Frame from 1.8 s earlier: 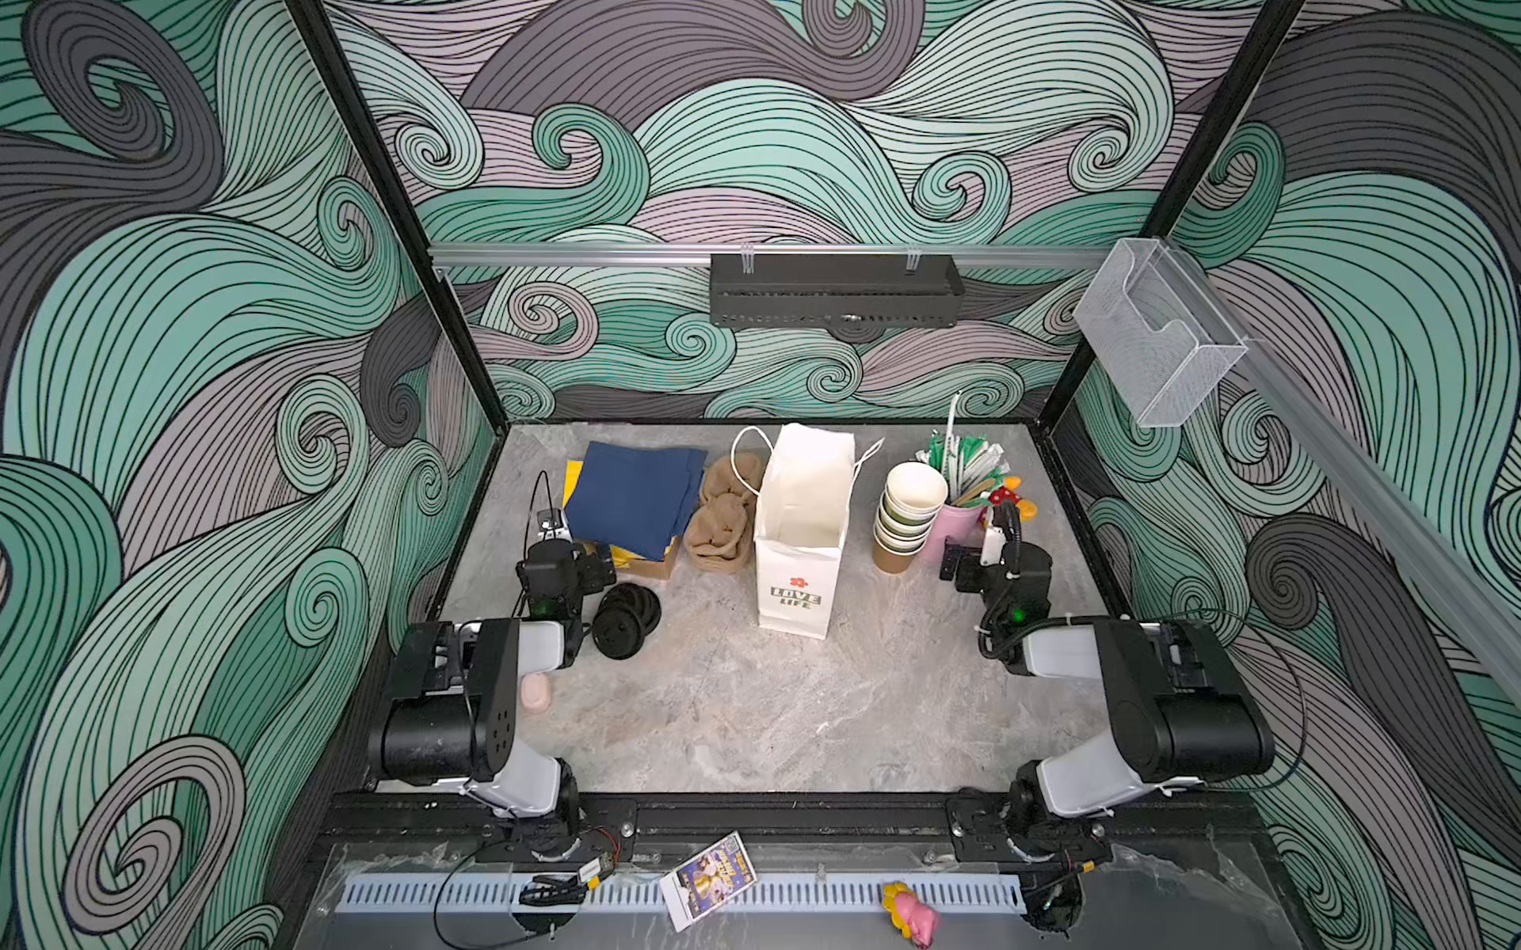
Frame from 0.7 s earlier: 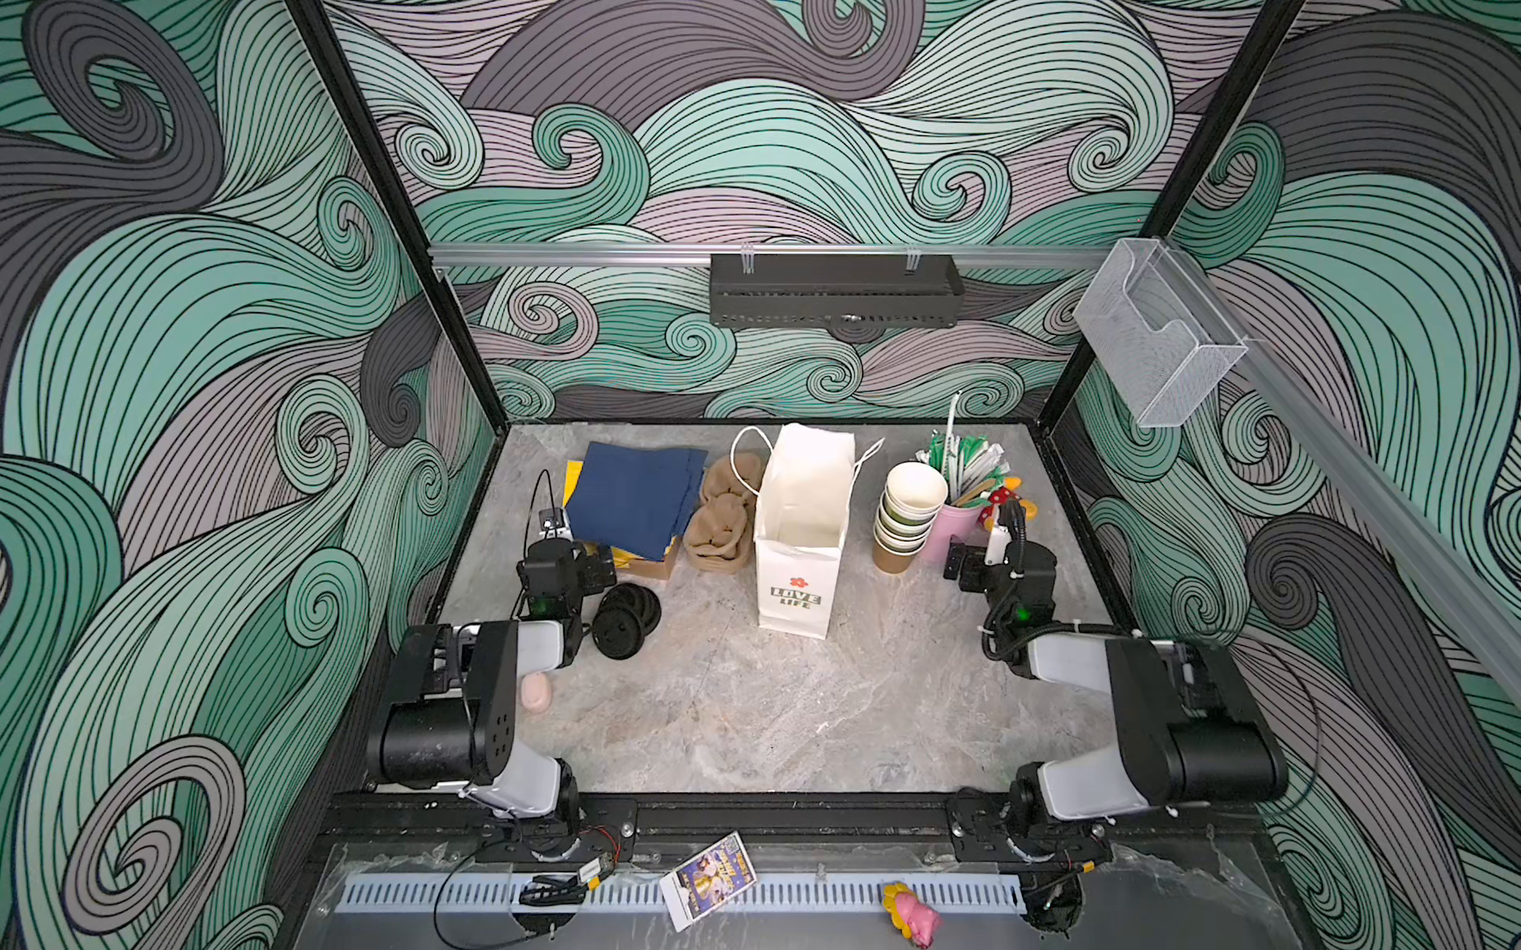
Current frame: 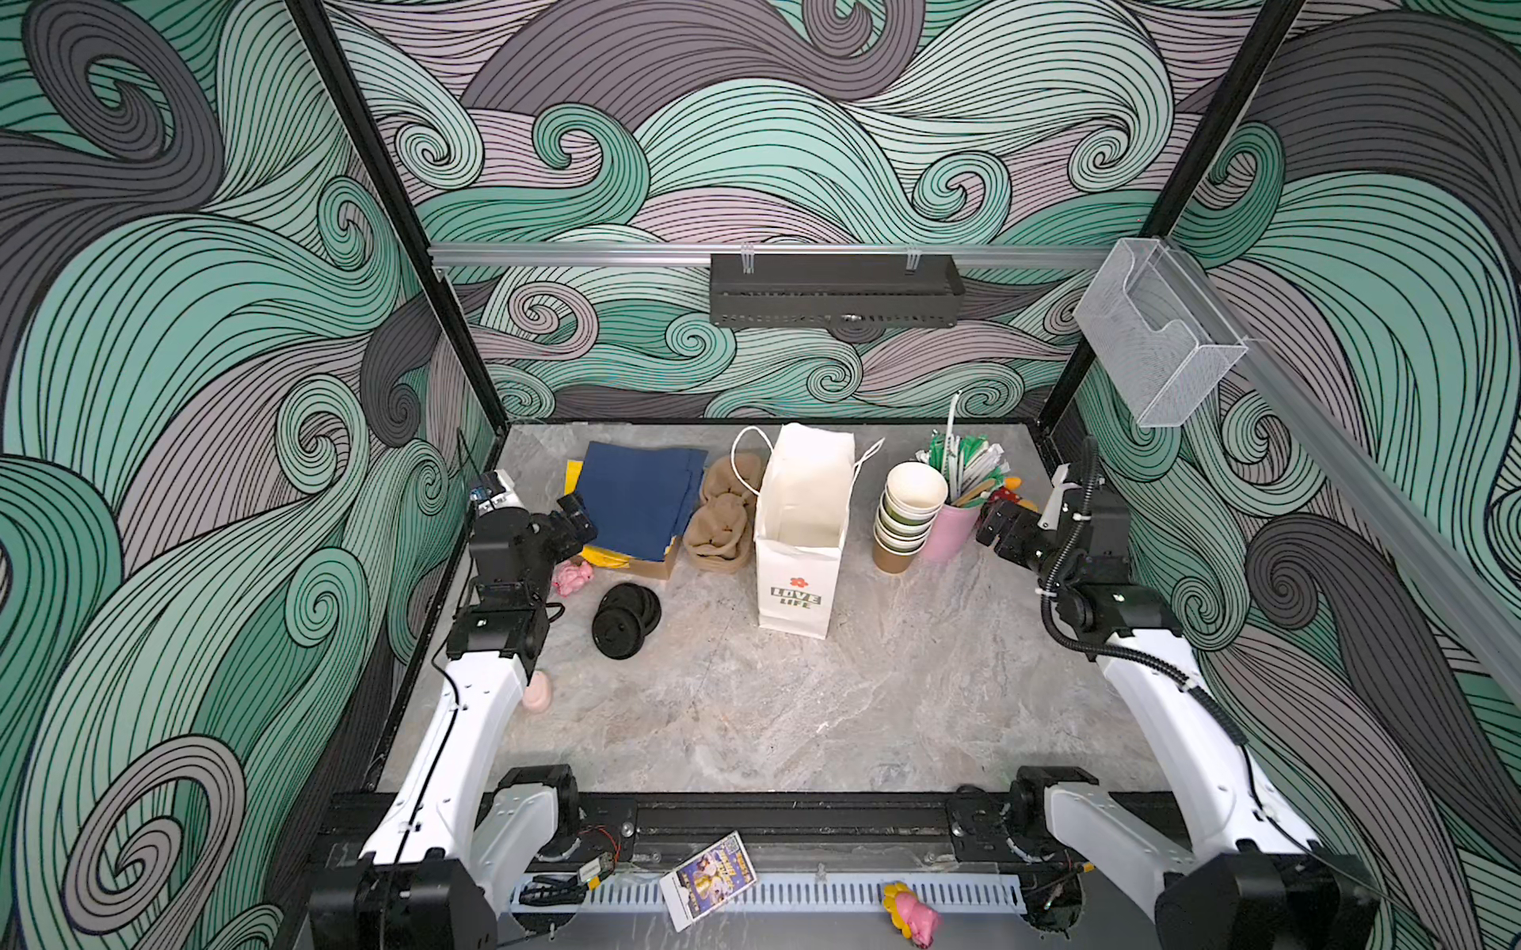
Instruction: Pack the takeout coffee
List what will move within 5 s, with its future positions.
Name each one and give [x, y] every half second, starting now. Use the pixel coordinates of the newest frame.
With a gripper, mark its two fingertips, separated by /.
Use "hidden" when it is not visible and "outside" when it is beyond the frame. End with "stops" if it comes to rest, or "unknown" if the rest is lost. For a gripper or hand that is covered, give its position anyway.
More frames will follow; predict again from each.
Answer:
green paper cup: [913, 499] [913, 499] [913, 499] [913, 499] [913, 494] [914, 488] [914, 490] [913, 494] [926, 476] [892, 550] [854, 630]
robot's left gripper: [523, 524]/[579, 496] [612, 545]/[661, 533] [623, 551]/[672, 541] [618, 545]/[667, 537] [617, 546]/[666, 537] [619, 545]/[667, 535] [622, 532]/[671, 522] [621, 518]/[670, 510] [660, 499]/[710, 505] [651, 527]/[701, 520] [648, 588]/[693, 569]
robot's right gripper: [985, 506]/[1039, 530] [944, 514]/[981, 526] [932, 489]/[960, 493] [942, 494]/[946, 495] [943, 491]/[943, 491] [946, 482]/[947, 482] [939, 487]/[947, 489] [944, 487]/[945, 487] [965, 471]/[966, 471] [994, 483]/[995, 483] [924, 663]/[925, 663]

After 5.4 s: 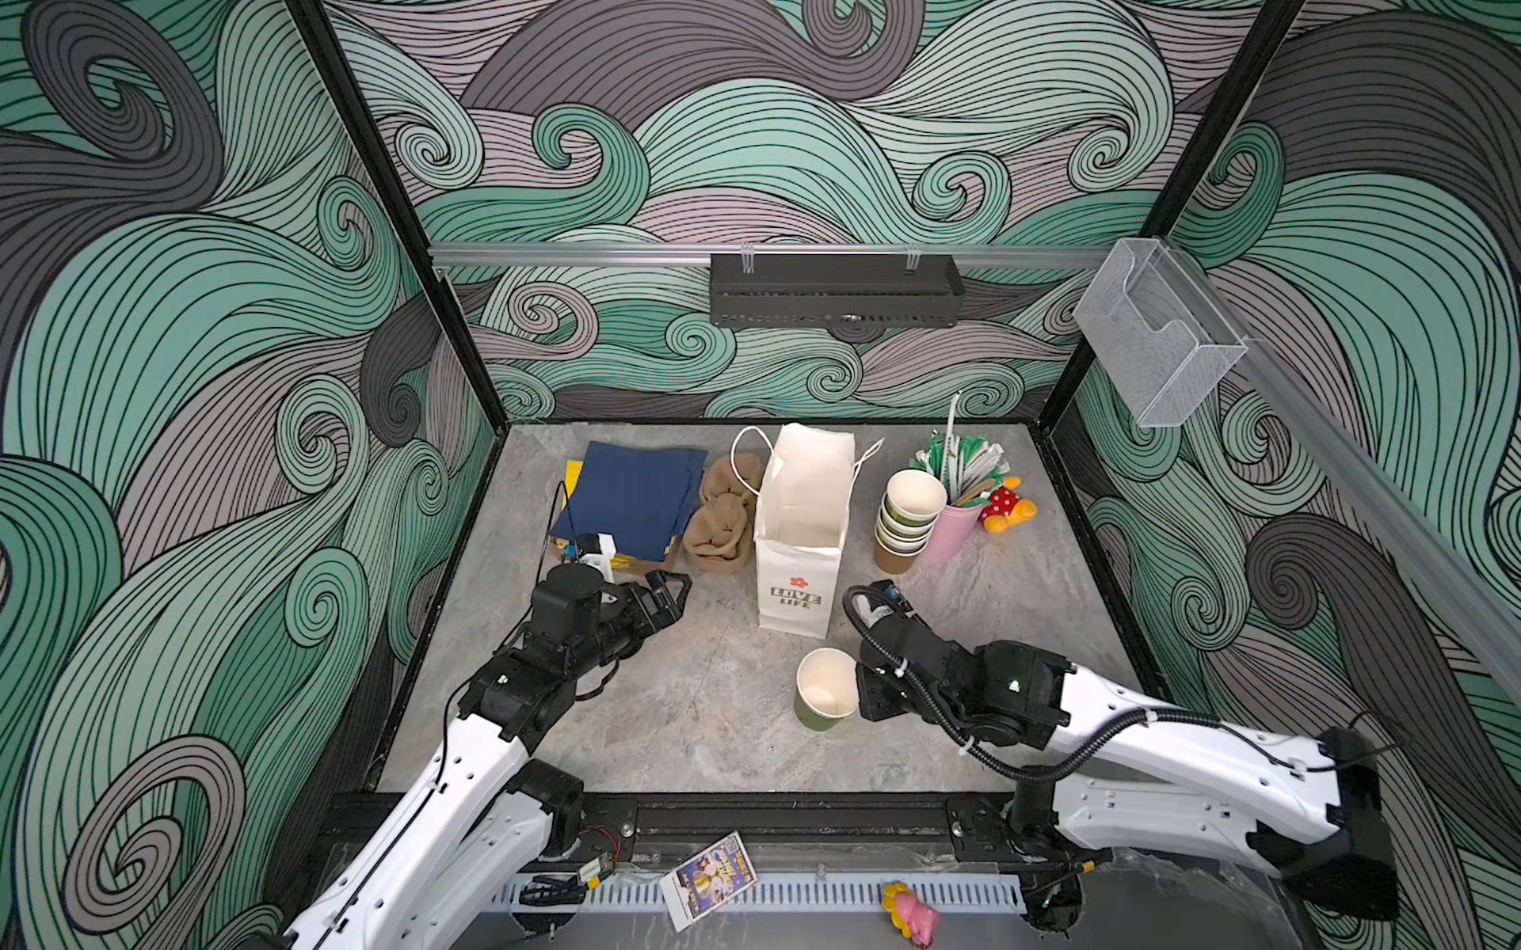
black cup lid: [618, 632] [618, 632] [618, 632] hidden hidden [618, 632] [618, 631] [621, 630] [634, 631] [658, 641] [728, 682]
robot's left gripper: [646, 603]/[689, 580] [642, 608]/[685, 585] [638, 613]/[682, 590] [596, 639]/[651, 610] [583, 660]/[625, 620] [599, 655]/[631, 613] [603, 654]/[633, 611] [607, 650]/[633, 612] [609, 649]/[634, 616] [636, 649]/[672, 632] [711, 671]/[751, 694]
robot's right gripper: [859, 673]/[859, 672] [831, 677]/[832, 677] [821, 676]/[844, 672] [857, 646]/[887, 642] [863, 654]/[893, 650] [852, 661]/[882, 657] [844, 663]/[875, 658] [844, 663]/[874, 658] [849, 658]/[880, 654] [904, 631]/[938, 632] [946, 631]/[984, 633]

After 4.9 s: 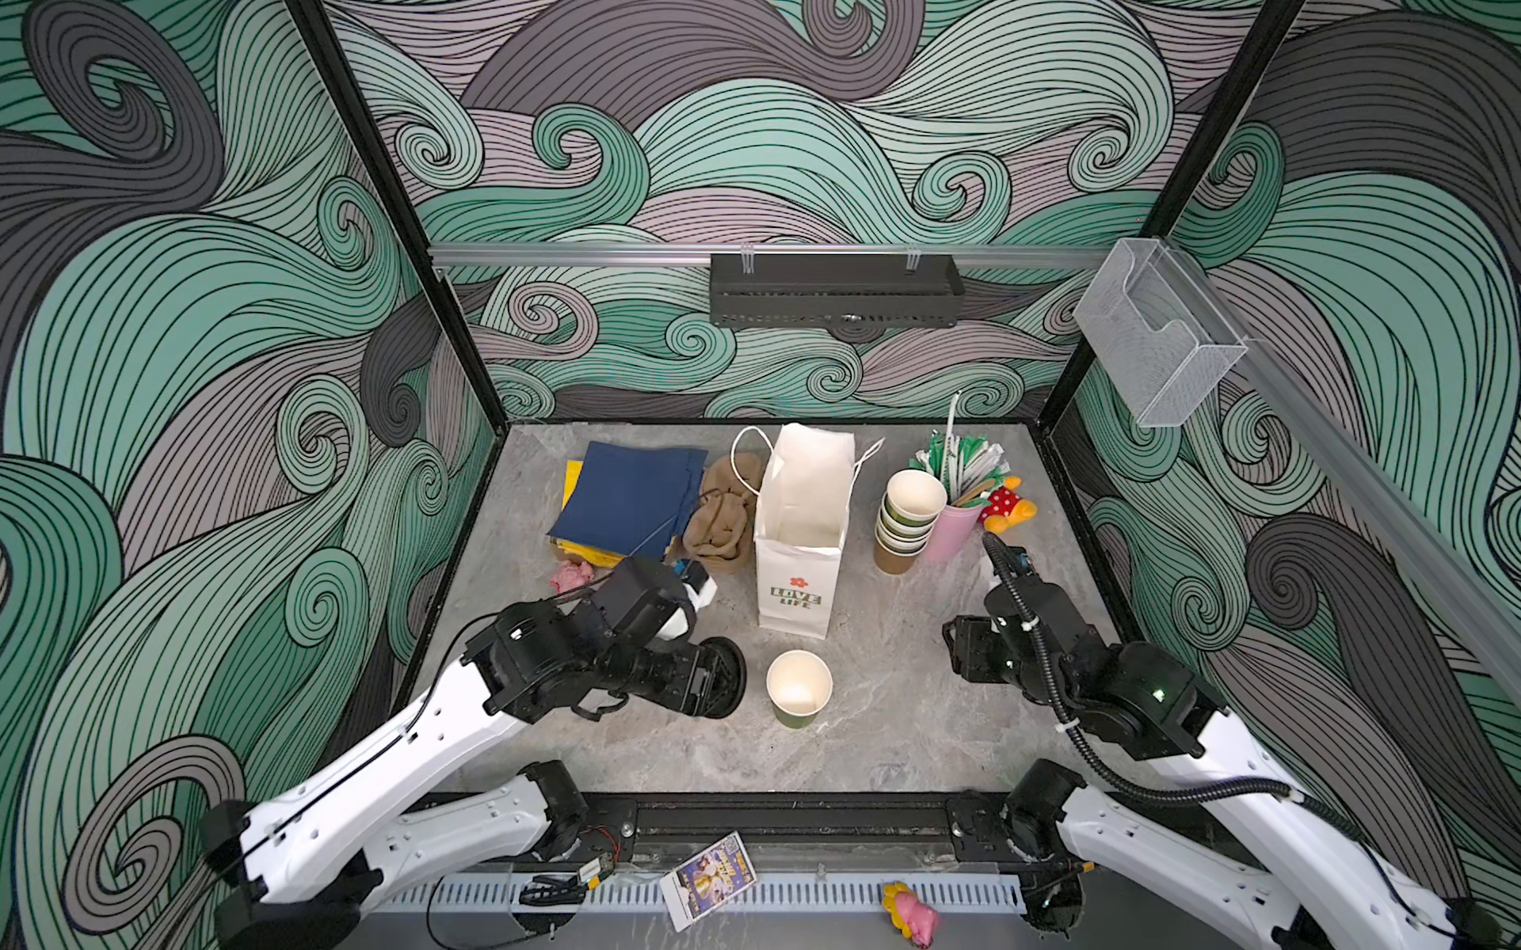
black cup lid: [715, 677] [780, 701] [794, 690] [799, 682] stops
robot's left gripper: [689, 670]/[730, 684] [773, 672]/[791, 724] [782, 654]/[789, 705] [798, 647]/[803, 696] stops
robot's right gripper: [943, 630]/[981, 632] [957, 640]/[995, 643] [980, 652]/[1019, 657] [995, 652]/[1036, 660] stops

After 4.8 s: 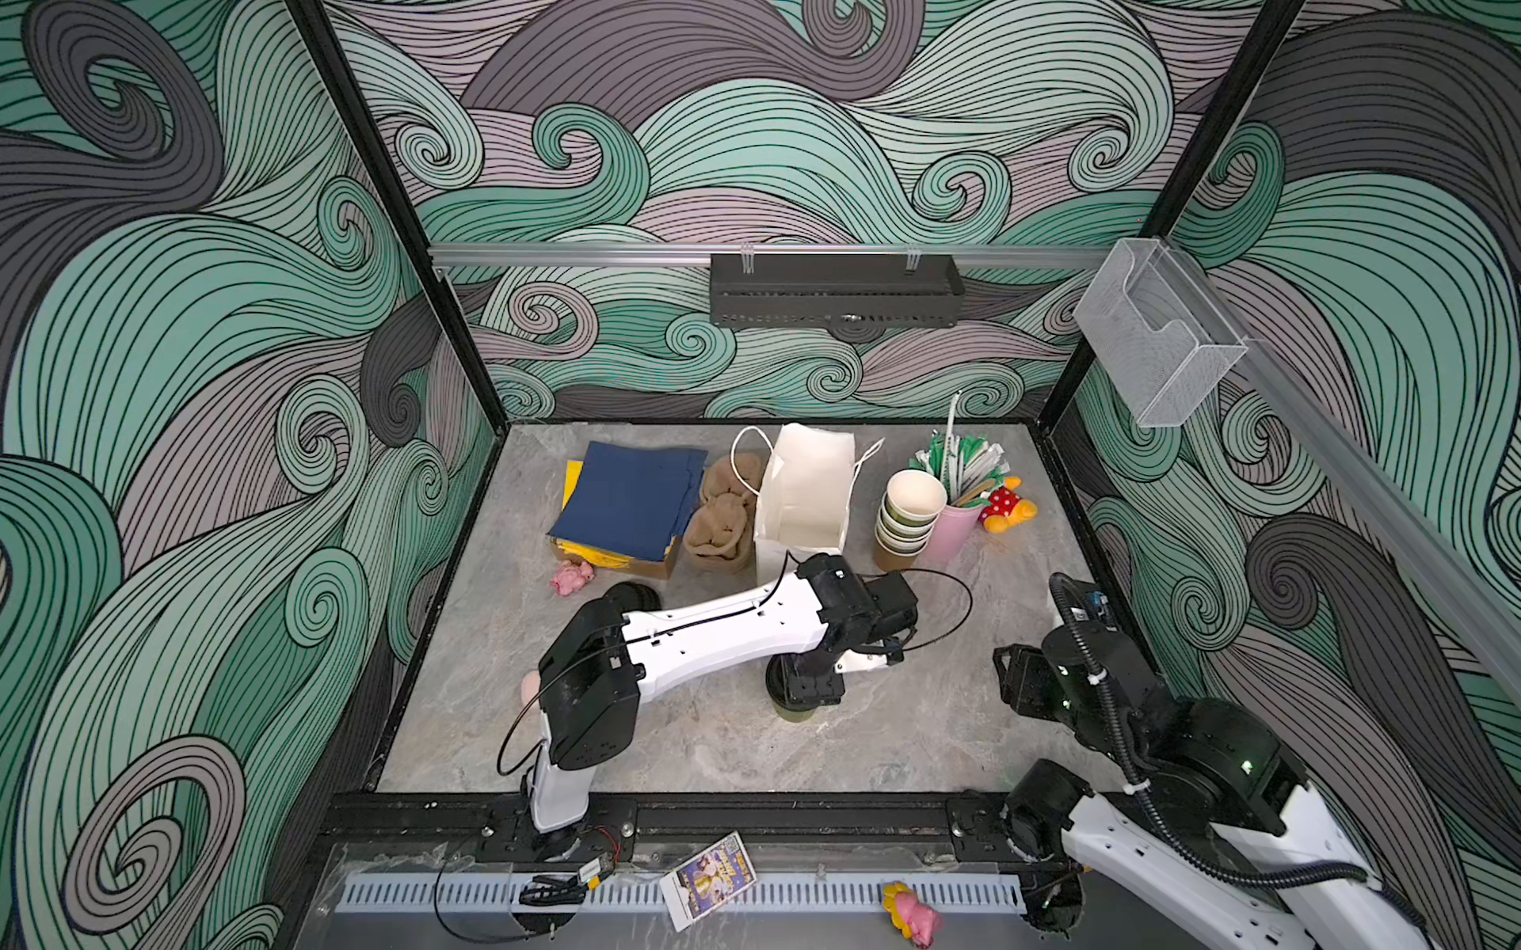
robot's left gripper: [795, 653]/[801, 700] [795, 652]/[803, 702] [797, 648]/[807, 703] [798, 644]/[809, 700] [805, 638]/[817, 695] [733, 614]/[782, 645] [738, 654]/[780, 650] [759, 678]/[790, 673] stops
robot's right gripper: [995, 654]/[1035, 662] [995, 655]/[1035, 663] [994, 655]/[1034, 664] [993, 656]/[1033, 665] [991, 657]/[1031, 666] [903, 678]/[931, 679] [829, 679]/[852, 678] [820, 681]/[840, 680] [823, 679]/[837, 679] [821, 682]/[843, 681] [826, 705]/[847, 704]

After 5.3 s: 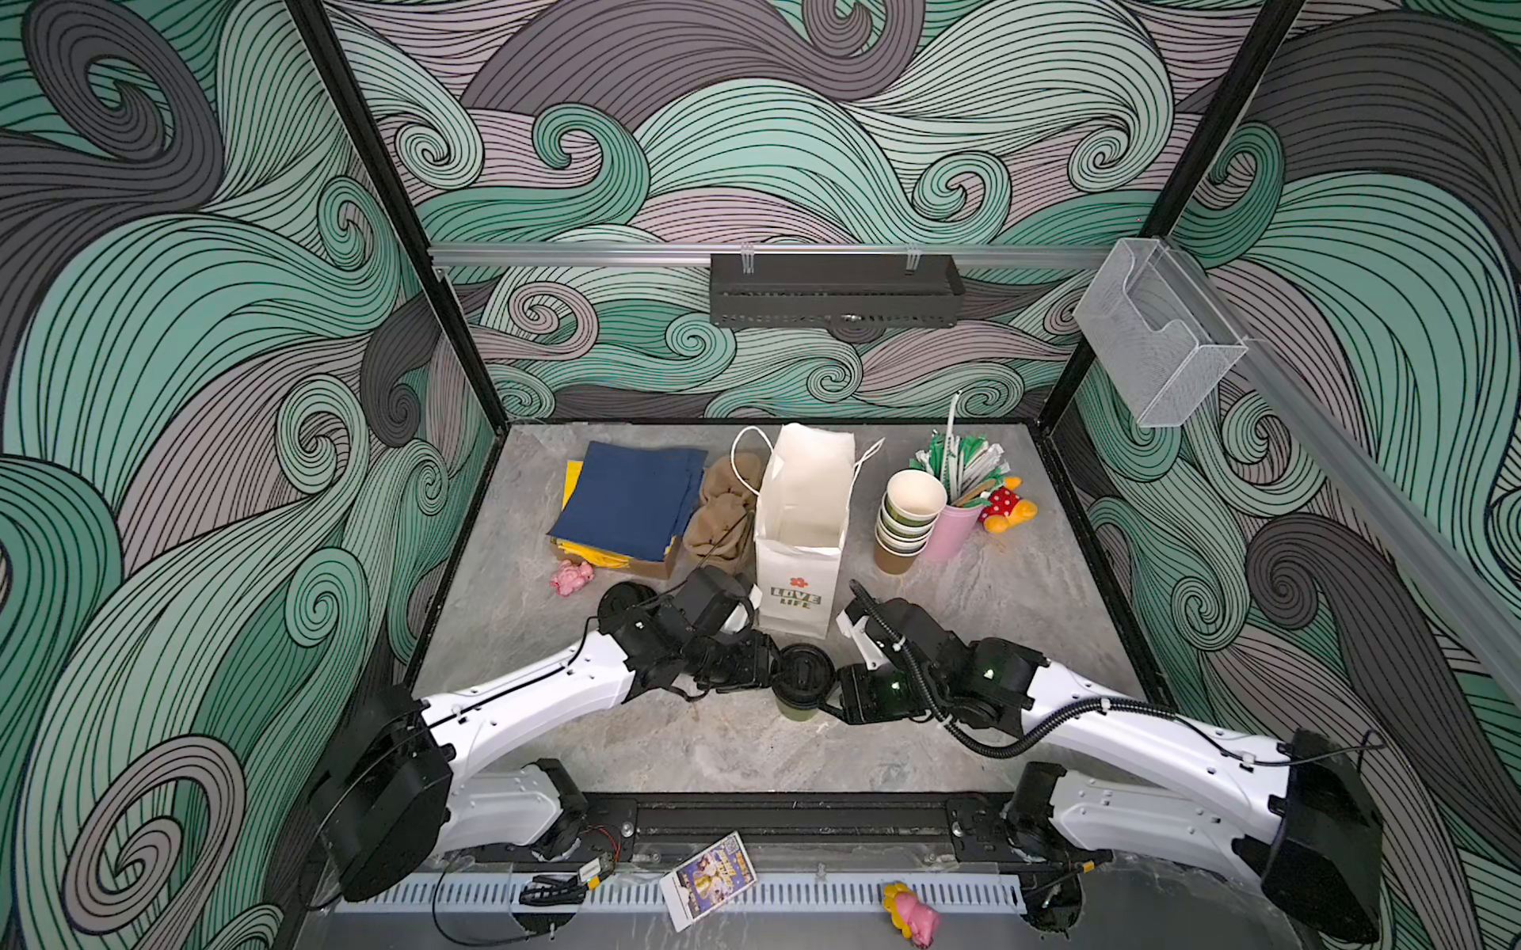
robot's left gripper: [765, 678]/[789, 675] [765, 678]/[789, 675] [766, 677]/[789, 674] [766, 677]/[789, 674] [765, 677]/[790, 674] [761, 670]/[794, 667] [769, 654]/[823, 674] [772, 657]/[830, 691] [781, 658]/[831, 690] [782, 658]/[828, 688] [774, 659]/[816, 684]
robot's right gripper: [819, 702]/[839, 701] [820, 703]/[840, 704] [819, 702]/[839, 702] [833, 689]/[847, 691] [831, 684]/[845, 686] [840, 686]/[859, 687] [871, 685]/[893, 686] [899, 687]/[924, 687] stops

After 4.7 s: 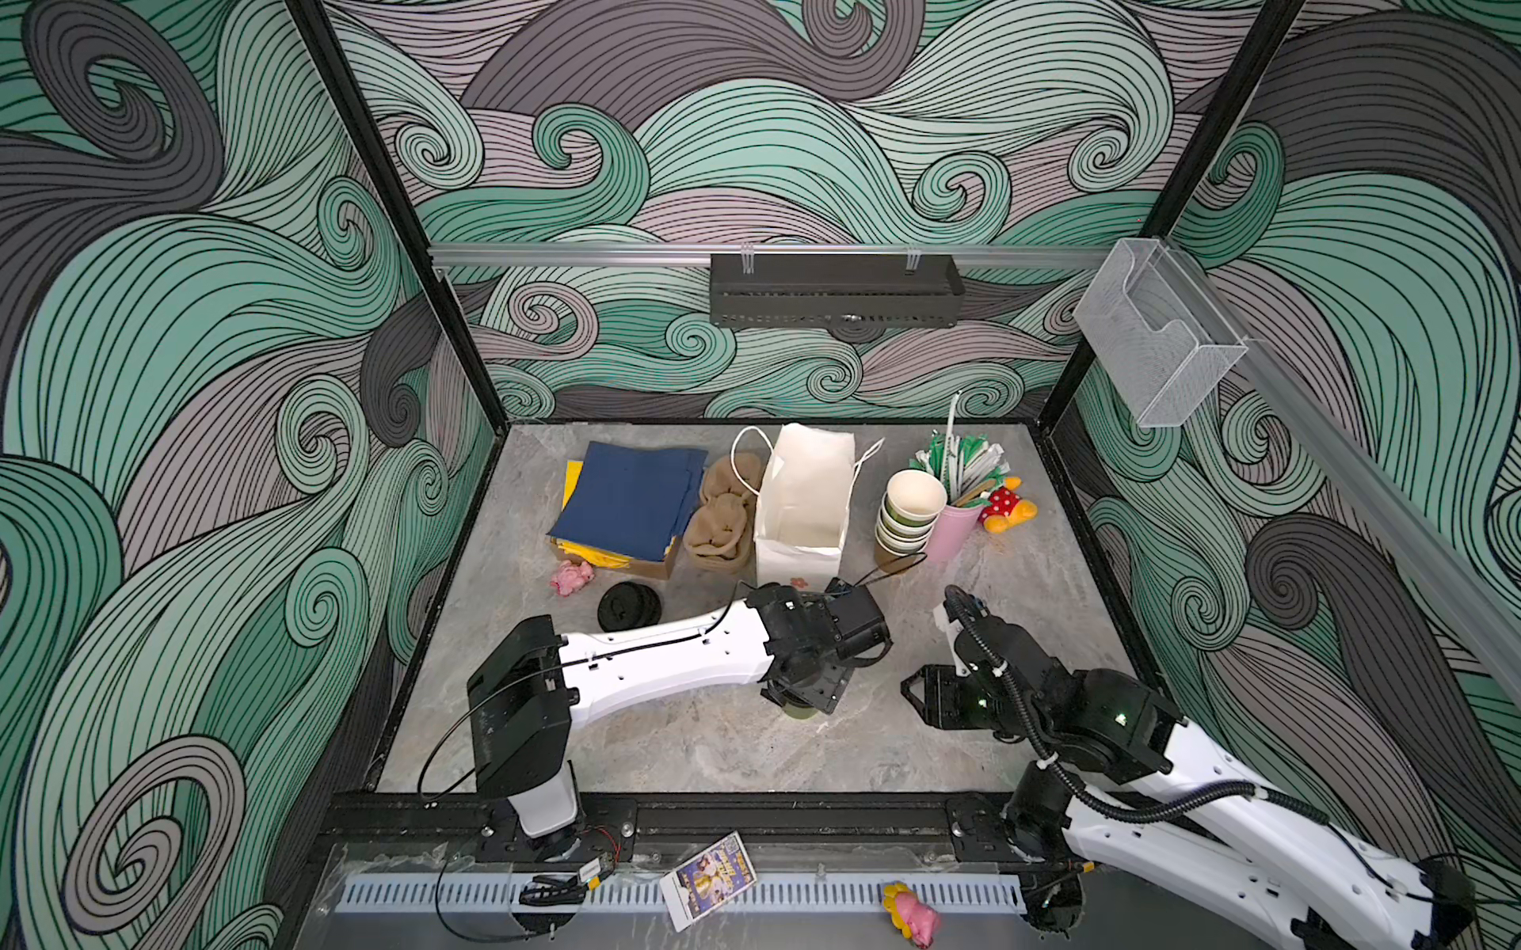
green paper cup: [803, 684] [765, 684] [707, 661] [680, 650] stops
black cup lid: [803, 677] [765, 677] [705, 654] [677, 642] stops
robot's left gripper: [781, 658]/[826, 687] [747, 665]/[790, 689] [670, 649]/[716, 661] [652, 632]/[699, 644] [650, 630]/[707, 645] [651, 627]/[708, 642] [647, 604]/[709, 619] [647, 554]/[708, 559] stops
robot's right gripper: [902, 688]/[927, 689] [902, 688]/[927, 689] [901, 689]/[926, 689] [899, 688]/[925, 689] [899, 689]/[925, 689] [898, 689]/[925, 689] [899, 689]/[926, 689] [954, 584]/[985, 591] [939, 493]/[967, 501] [934, 489]/[951, 494] [939, 493]/[947, 496]

